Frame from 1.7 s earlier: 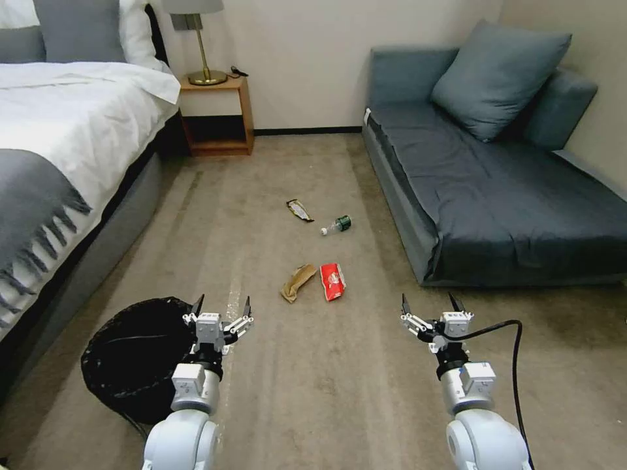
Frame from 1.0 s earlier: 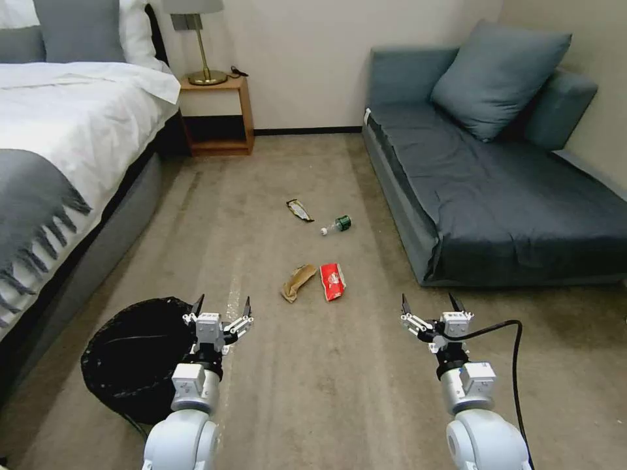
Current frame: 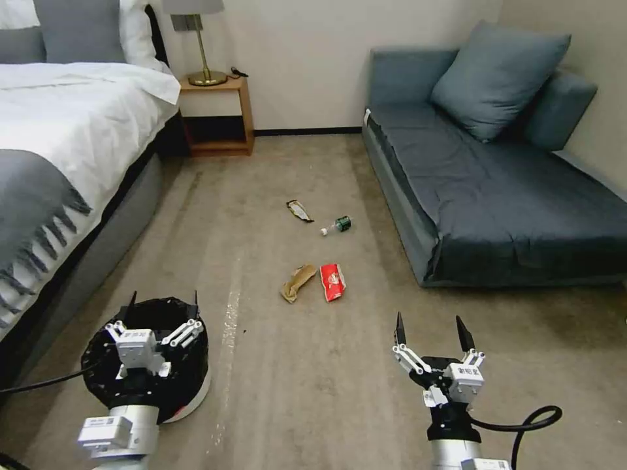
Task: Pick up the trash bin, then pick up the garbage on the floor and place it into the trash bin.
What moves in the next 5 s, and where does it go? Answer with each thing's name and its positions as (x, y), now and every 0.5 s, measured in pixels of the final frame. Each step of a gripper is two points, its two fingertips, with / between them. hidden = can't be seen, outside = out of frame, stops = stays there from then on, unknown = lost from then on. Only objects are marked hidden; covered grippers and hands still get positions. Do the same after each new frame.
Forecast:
trash bin with black liner: (146, 360) (146, 360) (146, 360) (146, 360) (146, 360) (147, 361) (146, 361) (140, 358) (134, 354) (130, 356) (126, 356)
red snack bag: (332, 281) (332, 281) (332, 281) (332, 281) (332, 281) (332, 281) (332, 281) (332, 281) (332, 281) (333, 287) (335, 305)
crumpled brown paper bag: (298, 282) (298, 282) (298, 282) (298, 282) (298, 282) (298, 282) (298, 282) (298, 282) (298, 282) (298, 287) (297, 305)
plastic bottle with green label: (337, 225) (337, 225) (337, 225) (337, 225) (337, 225) (337, 225) (337, 225) (337, 225) (337, 225) (338, 228) (339, 241)
yellow and white snack wrapper: (299, 211) (299, 211) (299, 211) (299, 211) (299, 211) (299, 211) (299, 211) (299, 211) (299, 211) (299, 214) (299, 224)
robot's left gripper: (136, 294)/(195, 293) (127, 298)/(187, 295) (78, 315)/(131, 308) (63, 334)/(110, 328) (79, 345)/(122, 338) (95, 347)/(116, 343) (109, 348)/(113, 347) (115, 327)/(117, 327) (80, 339)/(82, 339) (72, 343)/(74, 343) (68, 344)/(70, 343)
robot's right gripper: (457, 320)/(400, 316) (456, 315)/(399, 313) (453, 323)/(397, 320) (460, 326)/(405, 321) (469, 325)/(412, 318) (465, 323)/(410, 316) (466, 322)/(410, 316) (460, 327)/(406, 322) (429, 334)/(378, 338) (423, 338)/(373, 343) (418, 340)/(369, 346)

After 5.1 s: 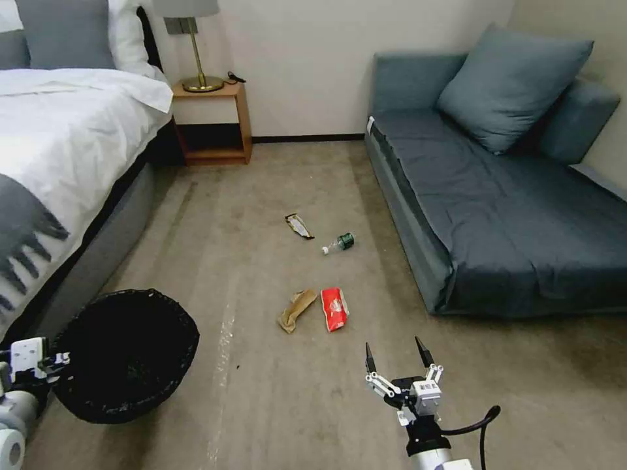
trash bin with black liner: (125, 356) (124, 357) (123, 360) (124, 368) (132, 375) (134, 377) (135, 378) stops
red snack bag: (335, 308) (335, 332) (335, 359) (337, 381) (337, 384) (337, 384) (338, 384) (291, 366) (212, 334) (154, 331) (140, 371)
crumpled brown paper bag: (297, 309) (294, 334) (291, 361) (291, 382) stops
plastic bottle with green label: (339, 244) (340, 259) (340, 276) (342, 288) stops
yellow and white snack wrapper: (299, 226) (297, 239) (295, 254) (295, 264) stops
robot's left gripper: (68, 344)/(70, 344) (64, 344)/(66, 344) (64, 347)/(66, 346) (65, 352)/(67, 352) (72, 360)/(74, 360) (75, 361)/(77, 361) (77, 363)/(79, 362) (77, 364)/(79, 363) (81, 370)/(83, 369) (79, 371)/(81, 370) (76, 367)/(78, 367)
robot's right gripper: (417, 340)/(368, 346) (412, 341)/(365, 347) (407, 343)/(361, 349) (392, 346)/(349, 354) (358, 362)/(325, 374) (355, 373)/(332, 380) (348, 381)/(343, 382) (351, 356)/(351, 356) (253, 302)/(253, 302) (148, 321)/(148, 321) (158, 330)/(135, 346)

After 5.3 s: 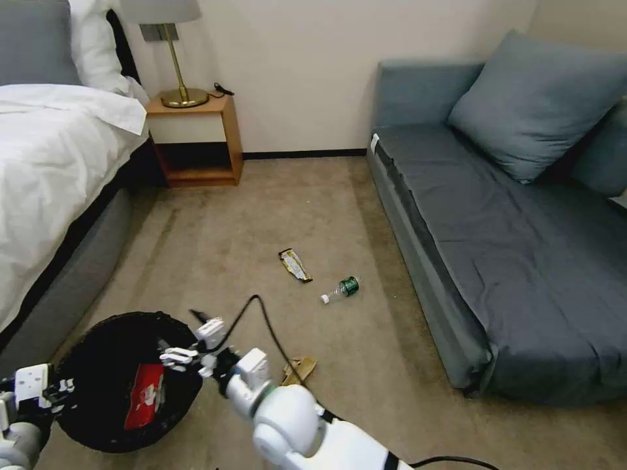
trash bin with black liner: (130, 382) (122, 385) (117, 387) (111, 389) (111, 389) (116, 388) (120, 387) (125, 387) (125, 386) (126, 385) (130, 383)
red snack bag: (145, 396) (138, 398) (133, 401) (129, 403) (130, 402) (133, 401) (138, 401) (142, 401) (144, 399) stops
crumpled brown paper bag: (291, 386) (291, 386) (291, 386) (292, 387) (297, 384) (265, 368) (204, 344) (149, 326) (130, 346) (154, 392) (154, 395)
robot's left gripper: (70, 370)/(72, 369) (61, 373)/(63, 373) (54, 375)/(56, 375) (47, 380)/(49, 379) (49, 380)/(51, 379) (49, 379)/(51, 378) (61, 379)/(63, 378) (65, 378)/(67, 377) stops
robot's right gripper: (194, 312)/(158, 335) (288, 322)/(257, 349) (309, 347)/(289, 377) (302, 346)/(291, 372) (305, 360)/(301, 369) (306, 363)/(306, 363) (266, 318)/(266, 318) (144, 301)/(144, 301) (130, 310)/(130, 311) (136, 316)/(116, 337) (221, 291)/(182, 322)

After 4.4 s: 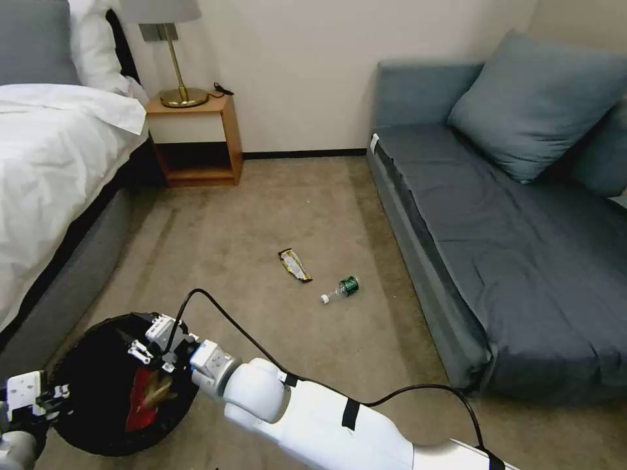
crumpled brown paper bag: (154, 392) (154, 394) (154, 397) (153, 398) (150, 398) (151, 399) (150, 399) (149, 398) (149, 399) (149, 403) (143, 407)
plastic bottle with green label: (342, 290) (342, 290) (342, 290) (342, 291) (342, 295) (343, 309) (345, 330) (348, 362) (352, 389) stops
yellow and white snack wrapper: (295, 265) (295, 265) (295, 265) (295, 266) (294, 270) (293, 281) (292, 299) (291, 325) (292, 345) stops
robot's right gripper: (133, 316)/(120, 330) (196, 296)/(159, 327) (331, 292)/(292, 315) (367, 311)/(326, 330) (359, 320)/(319, 339) (359, 321)/(321, 340) (360, 326)/(322, 345) (360, 331)/(323, 349) (354, 341)/(321, 367) (364, 342)/(357, 382) (353, 365)/(361, 405)

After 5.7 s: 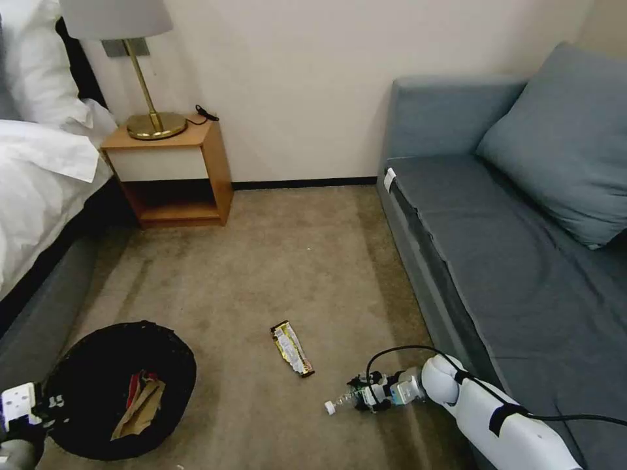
trash bin with black liner: (120, 391) (120, 391) (121, 392) (122, 392) (124, 393) (124, 392) (125, 388) (124, 385) (119, 385) (117, 382) (115, 378)
red snack bag: (135, 401) (136, 402) (136, 402) (138, 403) (141, 403) (141, 403) (142, 400) (141, 395) (137, 395) (135, 393) (132, 389)
crumpled brown paper bag: (139, 407) (140, 408) (140, 409) (142, 410) (145, 410) (146, 409) (147, 406) (145, 401) (142, 401) (139, 399) (137, 395)
plastic bottle with green label: (354, 396) (315, 359) (275, 323) (204, 328) (134, 334) (119, 365) (117, 407) (112, 413) (109, 412) (106, 410) (105, 407)
yellow and white snack wrapper: (292, 349) (292, 349) (292, 349) (292, 349) (292, 349) (292, 349) (292, 349) (291, 352) (290, 361) (290, 387) (288, 415)
robot's left gripper: (59, 387)/(61, 387) (58, 387)/(60, 386) (59, 387)/(61, 387) (64, 389)/(66, 388) (65, 388)/(67, 388) (65, 388)/(67, 387) (63, 386)/(65, 385) (60, 382)/(62, 381) (57, 381)/(59, 380) (55, 377)/(57, 377) (54, 372)/(56, 372)
robot's right gripper: (350, 384)/(357, 406) (341, 377)/(343, 386) (280, 322)/(275, 331) (176, 314)/(167, 323) (126, 332)/(115, 343) (138, 333)/(102, 370) (210, 311)/(173, 351) (284, 306)/(251, 340) (293, 323)/(261, 357) (296, 332)/(265, 366) (299, 334)/(270, 368)

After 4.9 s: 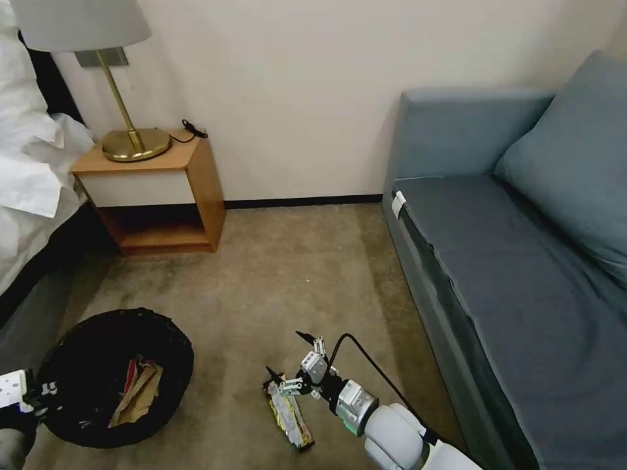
red snack bag: (132, 389) (131, 389) (124, 391) (126, 391) (127, 391) (130, 391) (134, 391) (137, 393) (140, 393) (144, 390) (145, 388)
crumpled brown paper bag: (137, 395) (136, 395) (129, 398) (130, 398) (132, 398) (134, 398) (138, 397) (142, 399) (144, 400) (148, 397) (150, 395)
plastic bottle with green label: (105, 406) (104, 407) (97, 409) (98, 410) (99, 410) (101, 410) (105, 409) (109, 411) (112, 411) (116, 408) (118, 405)
yellow and white snack wrapper: (288, 413) (287, 424) (287, 424) (287, 424) (287, 424) (286, 419) (285, 407) (269, 365) (179, 314) (126, 315) (122, 327)
robot's left gripper: (53, 373)/(55, 373) (53, 373)/(54, 372) (43, 376)/(45, 375) (47, 376)/(49, 375) (47, 377)/(49, 376) (46, 375)/(48, 375) (50, 374)/(52, 374) (59, 377)/(60, 376) (60, 380)/(62, 379) (65, 374)/(66, 373) (66, 369)/(68, 368)
robot's right gripper: (297, 334)/(267, 369) (310, 362)/(284, 393) (297, 375)/(273, 406) (290, 399)/(265, 433) (293, 405)/(271, 439) (289, 415)/(279, 432) (284, 420)/(284, 420) (272, 364)/(271, 364) (183, 293)/(183, 293) (123, 320)/(121, 321) (138, 321)/(112, 345)

